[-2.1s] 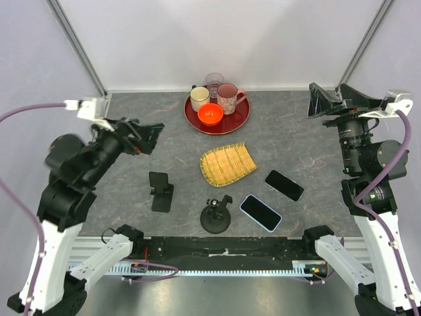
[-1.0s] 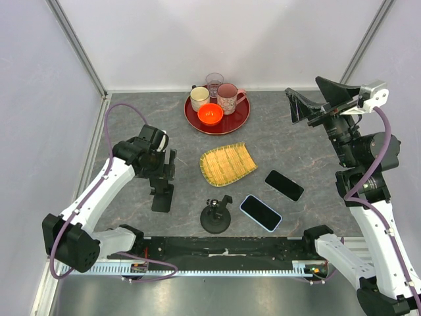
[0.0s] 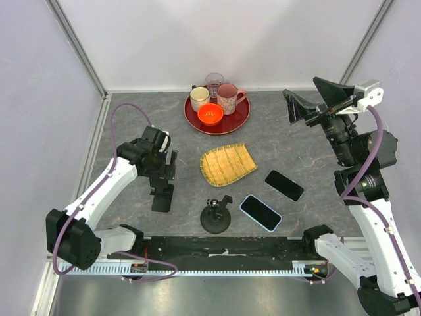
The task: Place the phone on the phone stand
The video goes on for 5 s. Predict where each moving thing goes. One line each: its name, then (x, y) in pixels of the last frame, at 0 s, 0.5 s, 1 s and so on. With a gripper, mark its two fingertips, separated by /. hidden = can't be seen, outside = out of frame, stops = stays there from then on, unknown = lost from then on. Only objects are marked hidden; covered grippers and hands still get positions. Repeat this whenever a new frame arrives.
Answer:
black folding phone stand: (161, 192) (161, 192) (165, 177) (174, 138) (173, 111) stops
robot's left gripper: (149, 175)/(171, 177) (152, 175)/(169, 177) (152, 170)/(168, 172) (167, 118)/(182, 118) (166, 98)/(180, 99) (168, 97)/(182, 98) (168, 98)/(182, 99) (166, 98)/(183, 99) (158, 98)/(179, 96) (185, 129)/(201, 129) (186, 119)/(202, 121)
robot's right gripper: (286, 88)/(314, 76) (285, 89)/(313, 77) (285, 89)/(313, 76) (284, 89)/(314, 77) (285, 87)/(315, 78) (280, 88)/(309, 78) (280, 88)/(309, 78) (280, 88)/(309, 78) (279, 88)/(309, 78) (256, 83)/(280, 72) (256, 138)/(279, 135)

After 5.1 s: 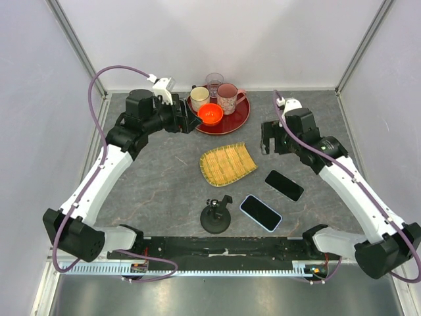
robot's right gripper: (262, 145)/(285, 141) (266, 178)/(289, 172) (250, 198)/(270, 192) (244, 207)/(262, 198) (242, 213)/(260, 201) (243, 212)/(261, 201) (246, 209)/(264, 197) (244, 208)/(263, 197) (246, 202)/(263, 196) (250, 202)/(271, 196) (250, 209)/(272, 203)

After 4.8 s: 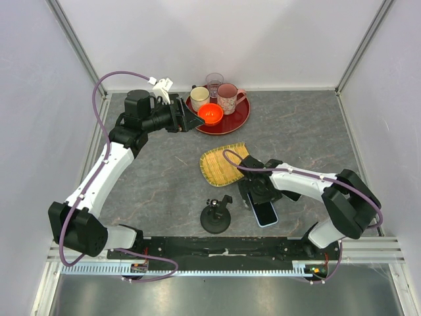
phone in light blue case: (262, 205) (262, 205) (261, 205) (258, 189) (251, 172) (242, 161) (239, 161) (237, 162) (237, 160) (240, 158) (247, 145)
robot's left gripper: (192, 121)/(204, 121) (192, 121)/(204, 121) (192, 121)/(204, 121) (193, 121)/(205, 121) (221, 138)/(229, 139) (230, 149)/(237, 150) (234, 152)/(234, 153) (234, 153)/(234, 153) (233, 154)/(233, 154) (232, 154)/(232, 154) (222, 134)/(230, 142)
robot's right gripper: (250, 208)/(271, 202) (250, 209)/(271, 204) (251, 208)/(269, 204) (249, 194)/(267, 191) (241, 167)/(259, 162) (232, 164)/(249, 158) (228, 164)/(246, 156) (232, 172)/(248, 161) (234, 183)/(240, 176) (237, 177)/(238, 176) (246, 160)/(248, 159)

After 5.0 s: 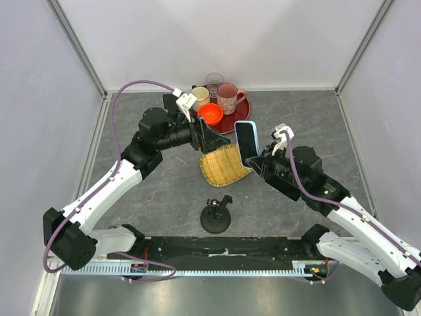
phone in light blue case: (247, 144) (234, 147) (223, 147) (220, 147) (220, 147) (214, 145) (196, 139) (178, 137) hidden hidden hidden
robot's left gripper: (221, 133)/(230, 141) (216, 135)/(229, 138) (216, 133)/(229, 137) (213, 131)/(227, 135) (214, 131)/(226, 135) (212, 133)/(224, 137) (181, 127)/(199, 127) (165, 128)/(184, 127) (160, 98)/(179, 99) (162, 80)/(180, 79) (161, 86)/(178, 85)
robot's right gripper: (247, 159)/(248, 159) (236, 161)/(238, 160) (224, 160)/(226, 159) (221, 159)/(223, 159) (223, 159)/(225, 158) (216, 161)/(231, 154) (222, 142)/(246, 137) (241, 97)/(265, 100) (270, 108)/(294, 112) stops

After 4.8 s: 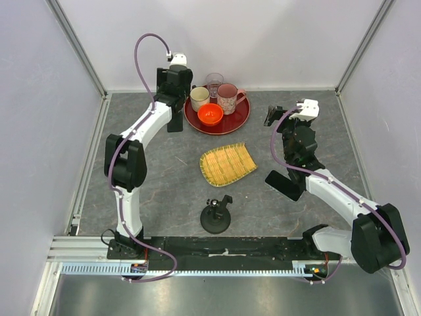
robot's left gripper: (163, 85)/(180, 85) (160, 87)/(177, 85) (162, 90)/(179, 88) (162, 90)/(179, 88) (161, 89)/(177, 87) (161, 90)/(178, 88) (162, 90)/(178, 88) (162, 88)/(179, 87) (161, 89)/(180, 88) (162, 97)/(181, 95) (147, 109)/(166, 102)

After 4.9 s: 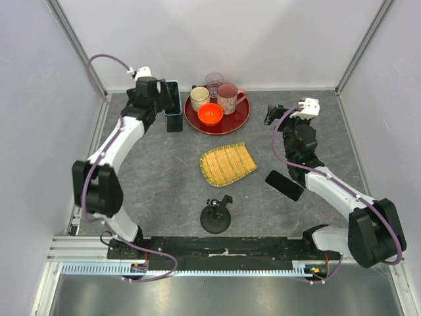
black round-base phone holder: (216, 215) (216, 215) (216, 215) (216, 215) (216, 215) (212, 210) (192, 192) (187, 192) (187, 192) (187, 192) (185, 185)
robot's left gripper: (147, 106)/(167, 100) (177, 146)/(194, 147) (204, 196)/(212, 199) (215, 207)/(225, 212) (217, 207)/(225, 211) (216, 203)/(216, 203) (191, 188)/(191, 188) (187, 185)/(187, 185) (172, 174)/(188, 186) (177, 179)/(190, 186) (183, 176)/(183, 176)
robot's right gripper: (270, 105)/(293, 108) (261, 109)/(283, 110) (255, 112)/(277, 111) (254, 112)/(275, 111) (253, 113)/(274, 111) (249, 114)/(269, 111) (245, 115)/(265, 112) (243, 116)/(262, 112) (241, 116)/(260, 112) stops

